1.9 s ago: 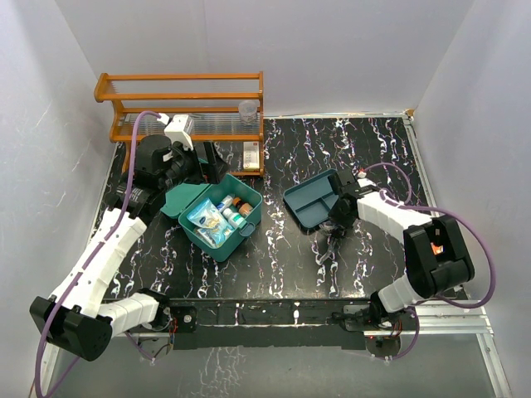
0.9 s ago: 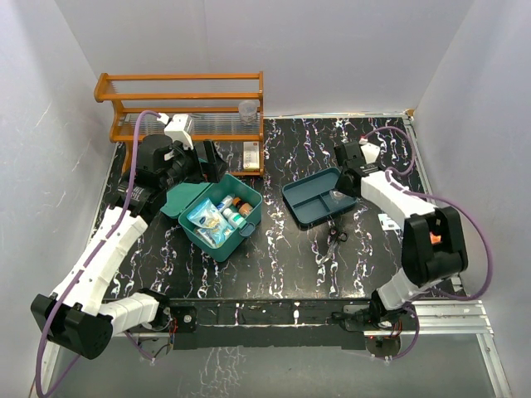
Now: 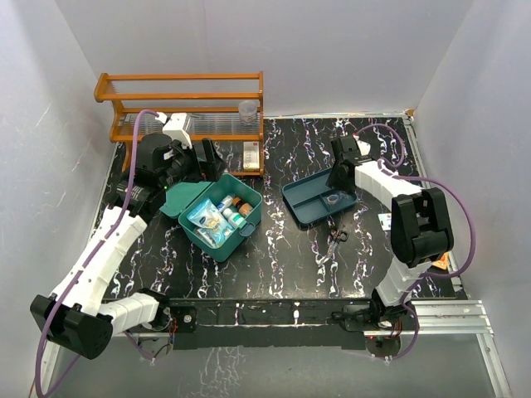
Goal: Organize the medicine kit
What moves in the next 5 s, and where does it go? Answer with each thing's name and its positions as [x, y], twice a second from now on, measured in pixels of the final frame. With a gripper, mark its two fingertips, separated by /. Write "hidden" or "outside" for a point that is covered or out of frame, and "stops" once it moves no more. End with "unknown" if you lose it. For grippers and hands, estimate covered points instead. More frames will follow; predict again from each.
dark teal divided tray: [319, 197] [319, 198] [314, 200] [304, 204] stops
small clear bag with tape roll: [333, 198] [332, 195] [325, 192] [313, 191] stops
flat white and blue packet: [396, 221] hidden hidden hidden [396, 221] [395, 220] [387, 218] [380, 216] [370, 213] [353, 205] [355, 206]
robot's left gripper: [199, 162]/[226, 164] [198, 162]/[225, 164] [198, 162]/[225, 164] [198, 162]/[225, 164] [193, 162]/[221, 163] [159, 188]/[188, 176] [151, 190]/[180, 176] [153, 187]/[182, 173] [158, 185]/[187, 172] [162, 183]/[191, 171] [163, 182]/[191, 171]
robot's right gripper: [334, 187]/[342, 190] [323, 191]/[327, 193] [317, 193]/[317, 193] [299, 194]/[304, 194] [329, 169]/[348, 175] [399, 205]/[411, 217] [395, 218]/[401, 224] [399, 217]/[399, 217] [373, 209]/[374, 209] [359, 199]/[365, 201] [353, 199]/[359, 201]

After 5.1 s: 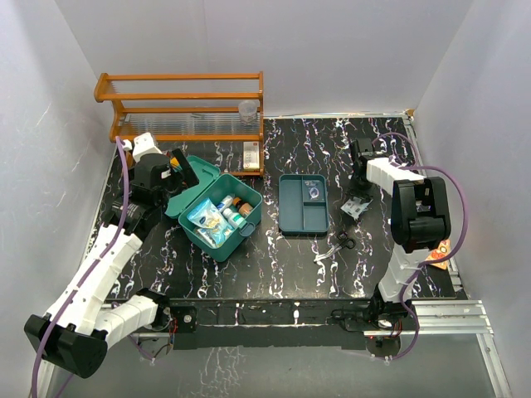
flat white and blue packet: [356, 206] [356, 206] [356, 207] [355, 207] [348, 196] [334, 178] [318, 199] [314, 213] stops
robot's left gripper: [163, 182]/[191, 170] [162, 181]/[191, 169] [162, 179]/[191, 167] [163, 176]/[192, 165] [164, 175]/[193, 165] [166, 172]/[196, 162] [170, 168]/[199, 159] [169, 168]/[198, 158] [168, 168]/[197, 158] [171, 167]/[200, 158] [171, 169]/[200, 163]
robot's right gripper: [355, 199]/[361, 201] [359, 199]/[366, 202] [358, 201]/[363, 204] [360, 202]/[360, 202] [355, 192]/[355, 192] [338, 175]/[338, 175] [319, 197]/[319, 197] [314, 211]/[314, 211] [316, 214]/[316, 214] [315, 213]/[316, 213] [323, 204]/[332, 206]

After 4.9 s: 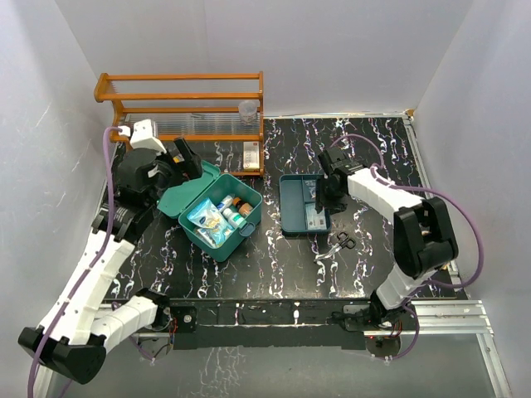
black-handled scissors: [336, 246] [336, 246] [336, 246] [336, 246] [336, 246] [337, 243] [337, 239] [336, 234] [336, 233] [337, 231] [336, 228]
robot's left gripper: [170, 164]/[200, 157] [169, 187]/[196, 184] [173, 198]/[199, 195] [170, 205]/[197, 200] [161, 205]/[189, 202] [158, 206]/[187, 202] [159, 204]/[187, 201] [160, 204]/[188, 201] stops
robot's right gripper: [320, 211]/[328, 211] [328, 211]/[329, 211] [317, 213]/[319, 213] [328, 199]/[343, 204] [343, 234]/[359, 242] [339, 240]/[352, 247] [334, 222]/[346, 226] [336, 224]/[343, 226] [336, 222]/[341, 224] [340, 221]/[345, 222] [338, 216]/[343, 218]

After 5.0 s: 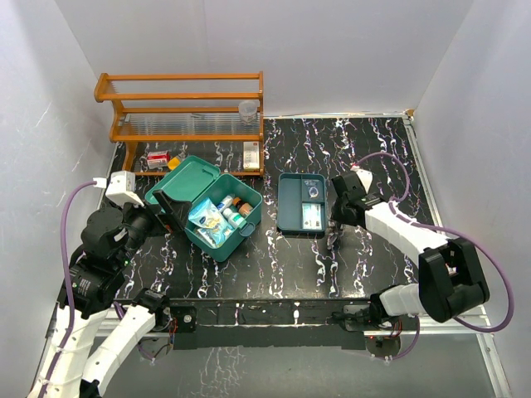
dark teal divided tray: [302, 203] [302, 203] [302, 203] [303, 203] [303, 203] [303, 204] [303, 204] [309, 207] [321, 206] [322, 195] [302, 181]
flat white and blue packet: [312, 216] [312, 216] [312, 216] [313, 216] [313, 216] [313, 216] [313, 217] [319, 220] [332, 221] [332, 213] [313, 200]
black-handled scissors: [336, 228] [306, 210] [301, 208] [296, 207] [291, 206] [291, 206] [291, 206] [298, 208] [310, 207] [309, 196] [290, 184]
green medicine box with hinged lid: [209, 209] [209, 209] [209, 209] [209, 209] [209, 209] [209, 209] [211, 210] [216, 215] [219, 218] stops
robot's left gripper: [163, 205]/[191, 202] [162, 206]/[189, 202] [163, 210]/[190, 205] [164, 218]/[191, 210] [174, 211]/[201, 208] [180, 201]/[203, 200] [193, 204]/[204, 204] [206, 213]/[214, 213] [214, 218]/[224, 216] [188, 208]/[208, 204] [175, 215]/[199, 210]
robot's right gripper: [338, 216]/[342, 218] [307, 196]/[312, 197] [291, 195]/[296, 196] [294, 189]/[305, 190] [303, 206]/[312, 207] [304, 210]/[306, 211] [303, 208]/[305, 208] [306, 207]/[306, 207] [326, 210]/[326, 210] [328, 205]/[328, 205] [302, 185]/[302, 185]

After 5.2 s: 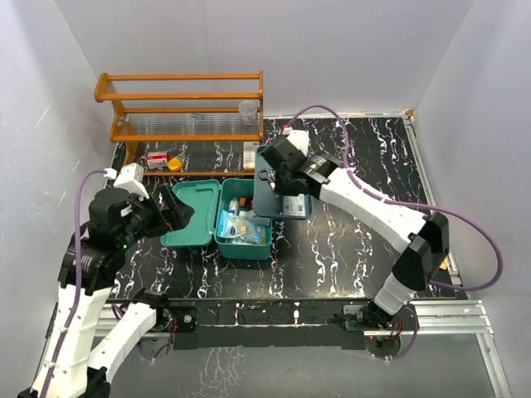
dark teal divided tray: [283, 183] [246, 200] [246, 201] [243, 206] [244, 210] stops
flat white and blue packet: [294, 201] [258, 218] [257, 220] [256, 225] stops
black-handled scissors: [272, 187] [244, 210] [242, 212] [240, 217] [239, 220] [240, 221] [239, 221] [234, 221] stops
robot's left gripper: [166, 215]/[193, 209] [150, 226]/[179, 219] [148, 232]/[176, 224] [146, 234]/[175, 226] [146, 234]/[175, 226] [147, 234]/[175, 226] [147, 234]/[175, 227] [154, 235]/[182, 227] [162, 227]/[190, 217] [161, 217]/[181, 207] [160, 228]/[171, 218]
robot's right gripper: [283, 188]/[283, 188] [248, 204]/[248, 204] [248, 206]/[248, 206] [245, 213]/[245, 213] [245, 215]/[245, 215] [245, 218]/[245, 218] [246, 219]/[246, 219] [238, 218]/[247, 217] [249, 207]/[265, 207] [269, 213]/[285, 214] [271, 219]/[283, 219]

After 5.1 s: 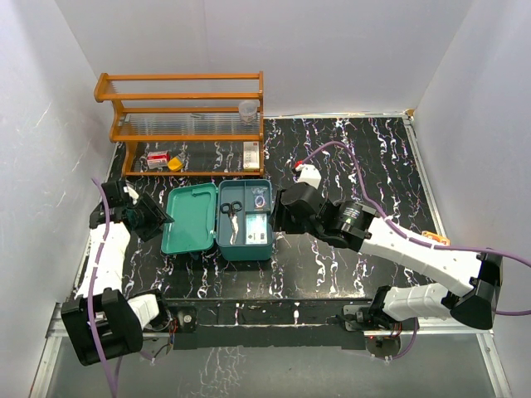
dark teal divided tray: [245, 212] [245, 212] [245, 212] [245, 212] [247, 212] [252, 212] [257, 212] [259, 212] [259, 212] [259, 212] hidden
small clear bag with tape roll: [259, 198] [259, 198] [259, 198] [259, 198] [261, 198] [267, 198] [273, 198] [275, 198] [275, 198] [275, 198] hidden
flat white and blue packet: [256, 229] [256, 229] [256, 229] [256, 229] [258, 229] [263, 229] [268, 229] [270, 229] [270, 229] [270, 229] hidden
black-handled scissors: [231, 221] [231, 221] [231, 221] [231, 221] [234, 220] [239, 220] [244, 220] [246, 220] [246, 220] [246, 220] hidden
green medicine box with hinged lid: [219, 220] [219, 220] [218, 219] [217, 217] [219, 214] [225, 212] [232, 211] [238, 209] [247, 209] [257, 213] [260, 217]
robot's left gripper: [163, 229]/[173, 220] [165, 229]/[171, 224] [166, 226]/[166, 226] [159, 213]/[159, 212] [162, 201]/[162, 200] [175, 198]/[175, 198] [183, 194]/[188, 192] [195, 191]/[200, 190] [212, 193]/[215, 193] [246, 211]/[249, 208] [231, 212]/[241, 208]
robot's right gripper: [271, 219]/[282, 219] [271, 219]/[281, 219] [270, 219]/[279, 220] [278, 217]/[286, 218] [285, 221]/[293, 222] [287, 230]/[295, 231] [289, 232]/[296, 233] [289, 233]/[297, 233] [289, 232]/[296, 233] [292, 225]/[298, 227] [294, 217]/[306, 220]

